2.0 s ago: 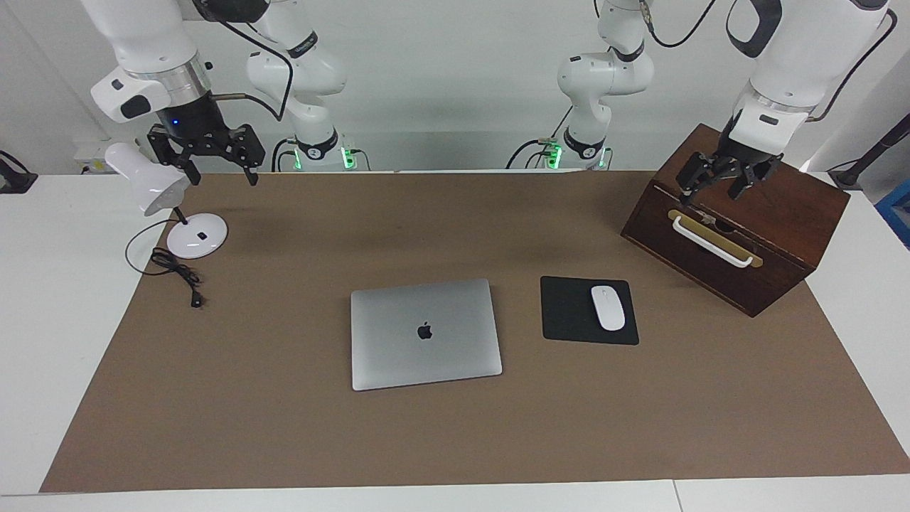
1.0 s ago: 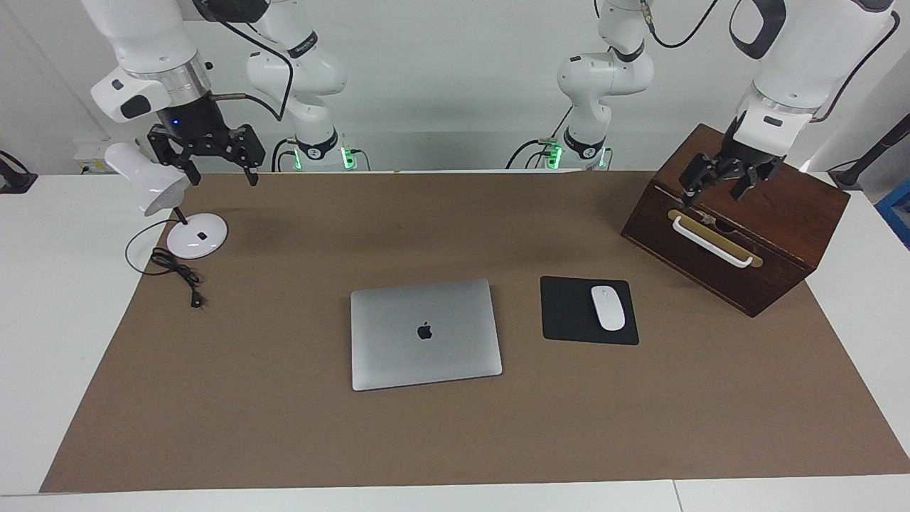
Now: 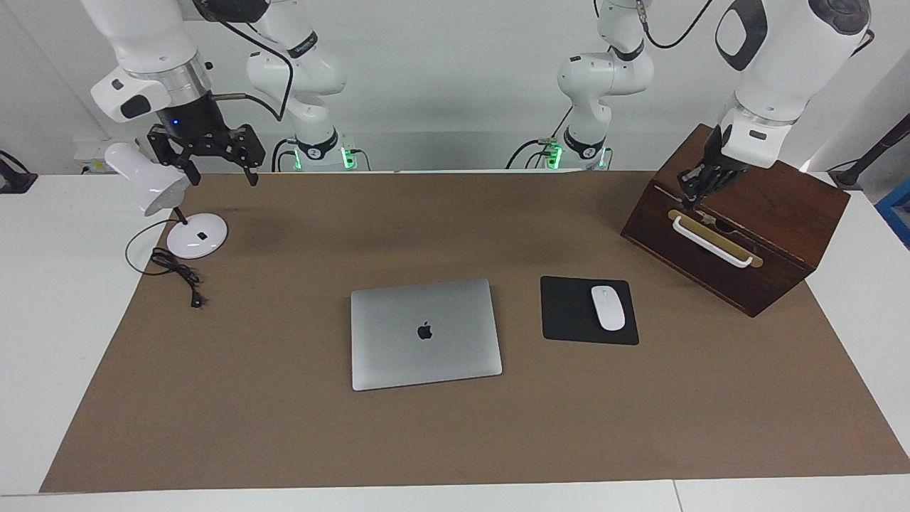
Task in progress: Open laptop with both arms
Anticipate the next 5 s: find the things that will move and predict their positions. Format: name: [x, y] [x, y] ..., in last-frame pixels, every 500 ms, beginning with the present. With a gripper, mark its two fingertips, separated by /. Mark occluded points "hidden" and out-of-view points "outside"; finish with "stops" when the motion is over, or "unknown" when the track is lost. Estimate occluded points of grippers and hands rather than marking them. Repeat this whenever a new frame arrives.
robot's left gripper: [690, 205]/[691, 204] [662, 215]/[662, 215] [639, 235]/[639, 235] [621, 246]/[621, 245] [592, 259]/[592, 258] [565, 270]/[565, 270] [547, 274]/[546, 274] [529, 282]/[528, 282] [504, 287]/[504, 287] [497, 287]/[497, 287] [487, 287]/[486, 287]
robot's right gripper: [199, 181]/[253, 182] [199, 181]/[253, 182] [199, 181]/[253, 182] [211, 182]/[265, 180] [240, 185]/[294, 177] [276, 200]/[327, 186] [297, 219]/[340, 201] [325, 233]/[358, 215] [350, 250]/[374, 231] [378, 271]/[395, 250] [398, 286]/[409, 263]

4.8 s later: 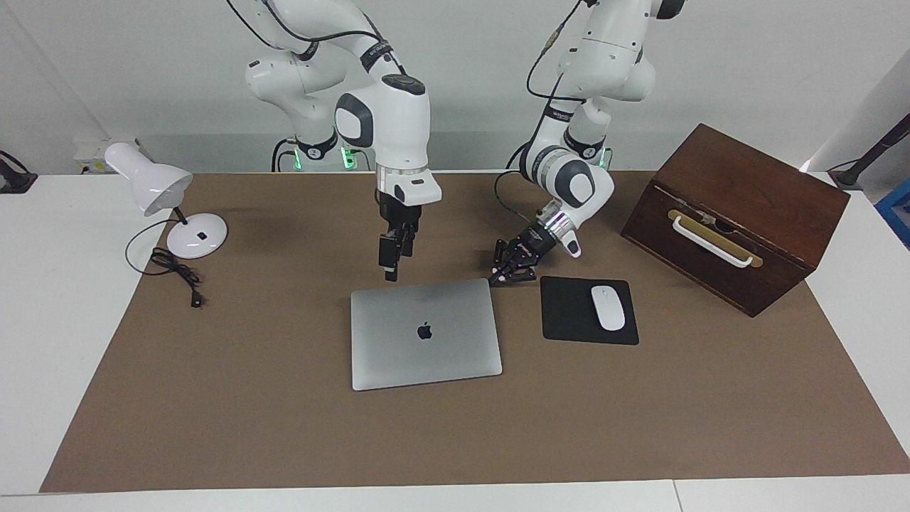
robot's right gripper: [391, 278]/[405, 256] [407, 295]/[415, 272] [416, 303]/[423, 281] [426, 303]/[431, 282] [428, 308]/[432, 287] stops

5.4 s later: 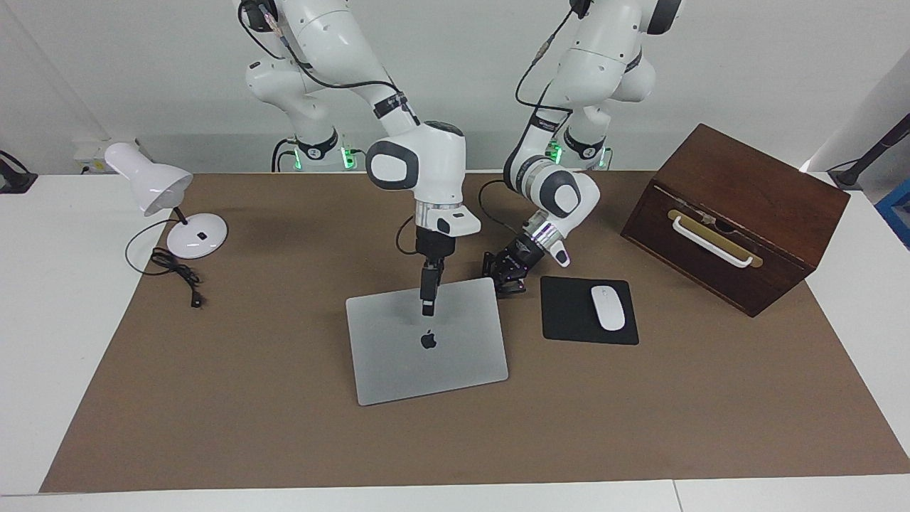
robot's right gripper: [429, 314]/[434, 295] [428, 316]/[434, 297] [426, 318]/[432, 300] [425, 319]/[431, 302] [426, 322]/[432, 305] [426, 326]/[432, 309] [426, 327]/[432, 311] [427, 330]/[433, 314] [425, 334]/[430, 319] [420, 340]/[426, 326] [422, 346]/[427, 332]

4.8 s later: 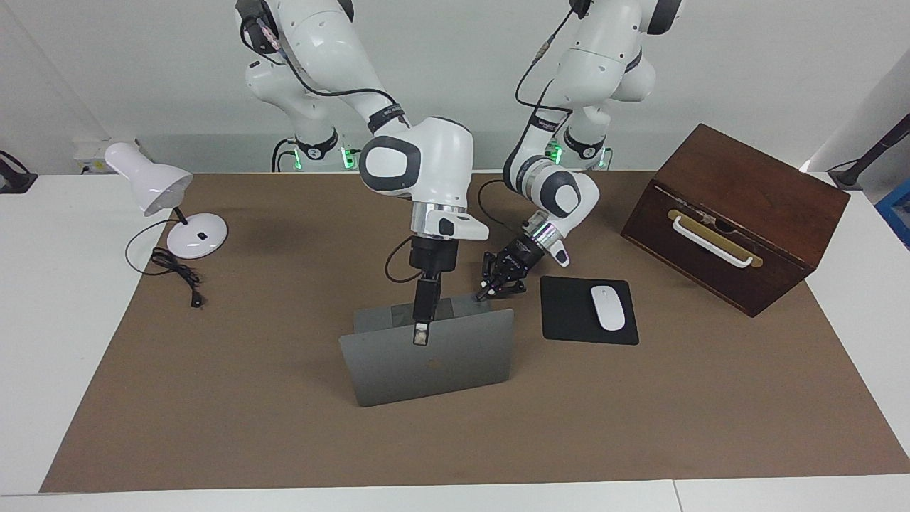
robot's left gripper: [481, 301]/[481, 301] [481, 301]/[481, 301] [481, 301]/[481, 301] [481, 301]/[481, 301] [481, 301]/[481, 301] [481, 301]/[481, 301] [481, 301]/[481, 301] [488, 305]/[488, 305] [509, 319]/[508, 319] [521, 337]/[521, 337] [548, 350]/[548, 349]
robot's right gripper: [421, 343]/[427, 329] [422, 348]/[427, 334] [421, 353]/[425, 340] [423, 358]/[425, 345] [420, 358]/[423, 345] [403, 350]/[415, 336] [391, 323]/[410, 309] [380, 296]/[410, 280] [343, 271]/[386, 253] [305, 248]/[358, 235] [275, 231]/[332, 223]

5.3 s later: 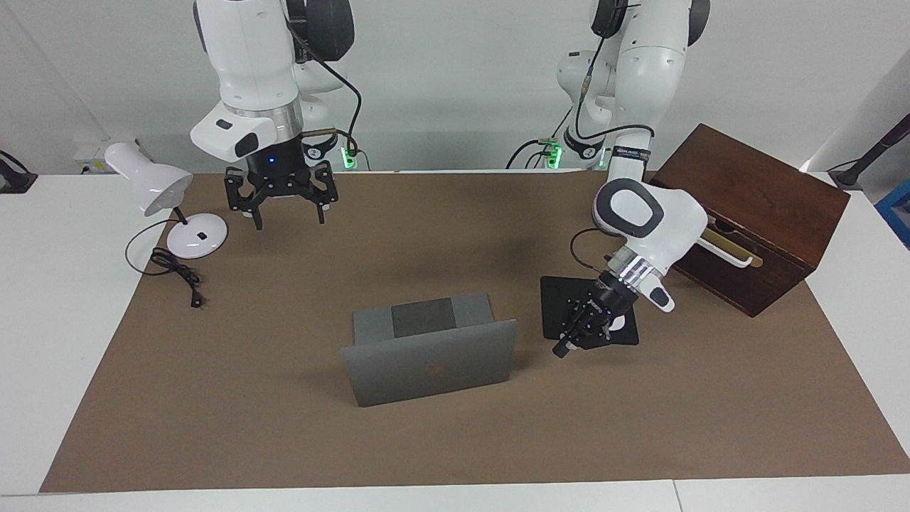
robot's left gripper: [562, 355]/[562, 354] [623, 363]/[623, 362] [662, 345]/[662, 345] [703, 290]/[703, 290] [726, 216]/[727, 216] [714, 191]/[727, 184] [698, 195]/[731, 179] [703, 192]/[739, 181] [703, 199]/[739, 189] [702, 201]/[739, 192] [696, 211]/[734, 201]
robot's right gripper: [262, 225]/[319, 220] [244, 217]/[301, 216] [221, 203]/[276, 204] [198, 201]/[252, 204] [189, 202]/[243, 204] [172, 177]/[229, 178] [177, 174]/[234, 174] [191, 187]/[245, 188] stops

